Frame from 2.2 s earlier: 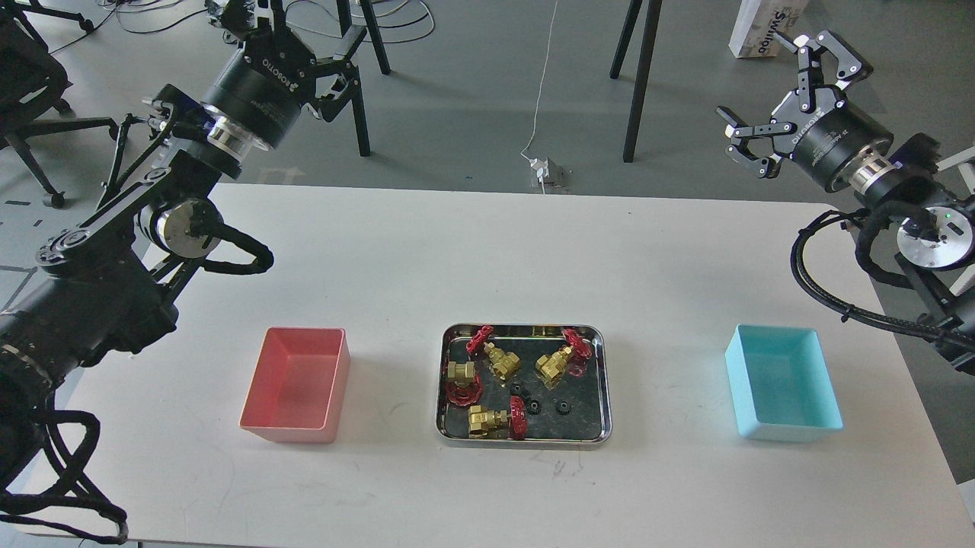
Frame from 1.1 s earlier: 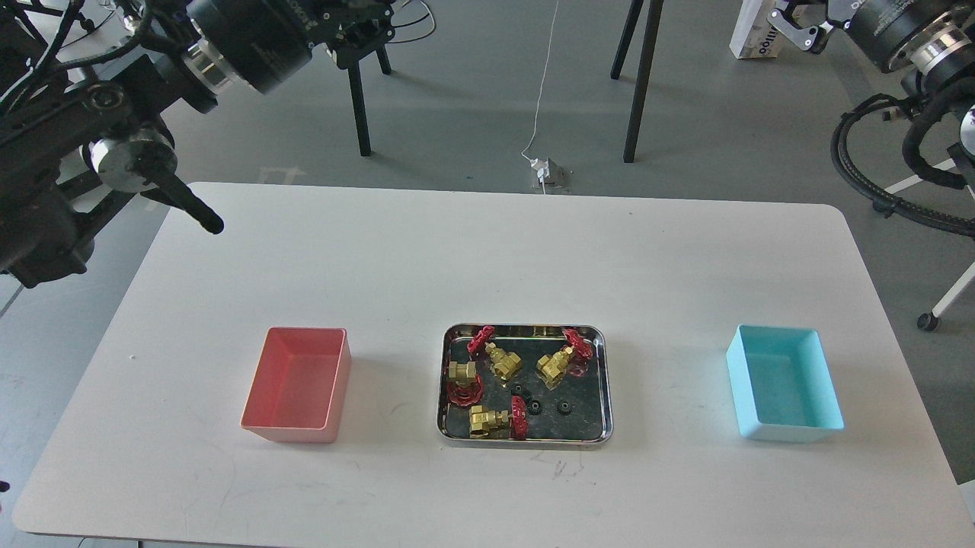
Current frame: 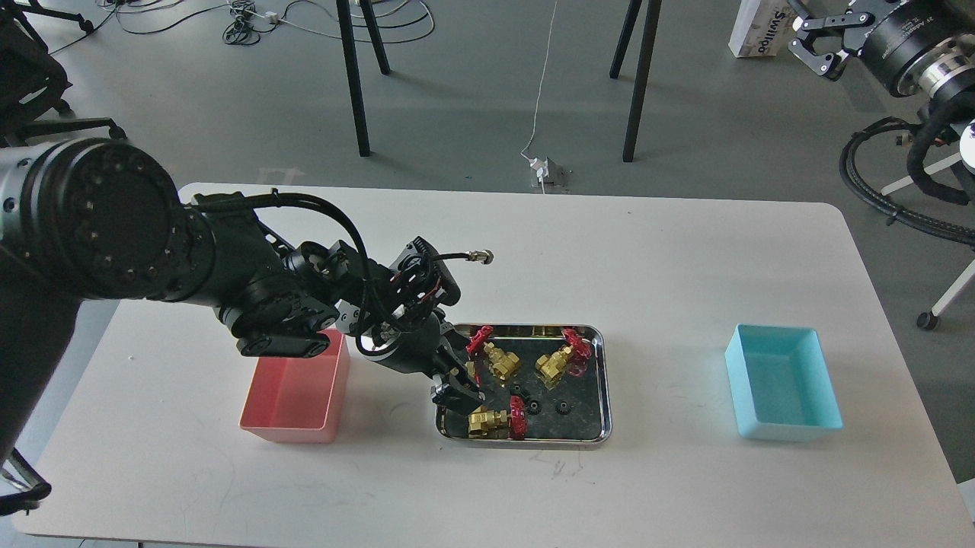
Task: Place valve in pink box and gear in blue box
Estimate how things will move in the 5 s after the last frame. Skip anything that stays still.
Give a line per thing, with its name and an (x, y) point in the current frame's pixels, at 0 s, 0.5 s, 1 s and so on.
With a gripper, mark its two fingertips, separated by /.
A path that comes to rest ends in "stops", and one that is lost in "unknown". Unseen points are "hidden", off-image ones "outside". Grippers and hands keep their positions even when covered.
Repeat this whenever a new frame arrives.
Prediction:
brass valve with red handwheel: (463, 384) (465, 382) (465, 382) (465, 382) (464, 381) (458, 363) (398, 329) (285, 324) (281, 357) (290, 368) (310, 369)
robot's left gripper: (475, 398)/(451, 349) (466, 392)/(444, 351) (459, 391)/(443, 359) (458, 393)/(446, 368) (459, 381)/(454, 370) (457, 361)/(453, 353) (410, 283)/(404, 276) (272, 325)/(265, 318) (283, 356)/(276, 349) (284, 372)/(275, 363) (296, 379)/(274, 356)
robot's right gripper: outside outside/(791, 1) outside/(791, 3) outside/(790, 14) outside/(789, 22) outside/(790, 25) outside outside outside outside outside

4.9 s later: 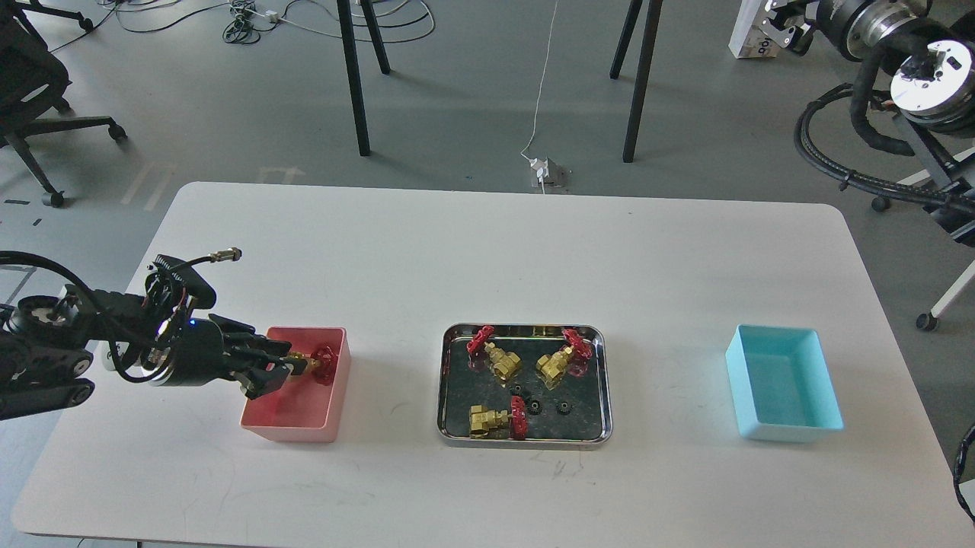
robot's left gripper: (292, 378)/(273, 358) (334, 269)/(303, 259) outside outside/(436, 47) (386, 6)/(425, 79) (393, 11)/(432, 85) (389, 23)/(428, 95) (389, 29)/(428, 100) (389, 33)/(427, 105) (390, 33)/(429, 105) (425, 40)/(463, 112)
robot's right gripper: outside outside (567, 109)/(616, 136) (563, 370)/(590, 339) (565, 400)/(586, 372) (548, 413)/(566, 387) (558, 419)/(576, 393) (553, 421)/(570, 397) (561, 411)/(565, 405) (544, 361)/(545, 360) (787, 312)/(790, 312)

